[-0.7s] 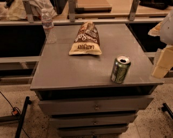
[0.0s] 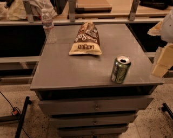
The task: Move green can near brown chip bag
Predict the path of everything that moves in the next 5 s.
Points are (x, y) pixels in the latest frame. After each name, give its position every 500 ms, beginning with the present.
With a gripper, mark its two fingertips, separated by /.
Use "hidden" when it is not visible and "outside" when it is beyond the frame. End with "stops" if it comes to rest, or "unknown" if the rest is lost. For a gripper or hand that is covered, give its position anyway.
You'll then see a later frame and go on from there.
green soda can: (121, 69) (121, 69) (121, 69) (119, 70) (115, 71) (113, 66) (111, 62) (107, 55) (104, 50) (106, 44) (109, 41)
robot gripper: (153, 77)/(148, 33) (143, 80)/(140, 40) (132, 84)/(132, 46) (121, 80)/(121, 53) (110, 73)/(111, 58) (107, 67)/(108, 54) (105, 61)/(106, 50) (102, 53)/(104, 44) (99, 47)/(102, 39) (100, 41)/(104, 33) (104, 38)/(107, 30)

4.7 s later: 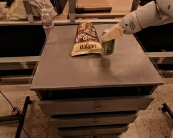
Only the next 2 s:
green soda can: (108, 42) (109, 41) (111, 39) (111, 39) (108, 41)
robot gripper: (102, 39)/(106, 31) (104, 37)/(108, 30) (106, 36)/(109, 29) (106, 36)/(109, 29) (103, 38)/(107, 31)

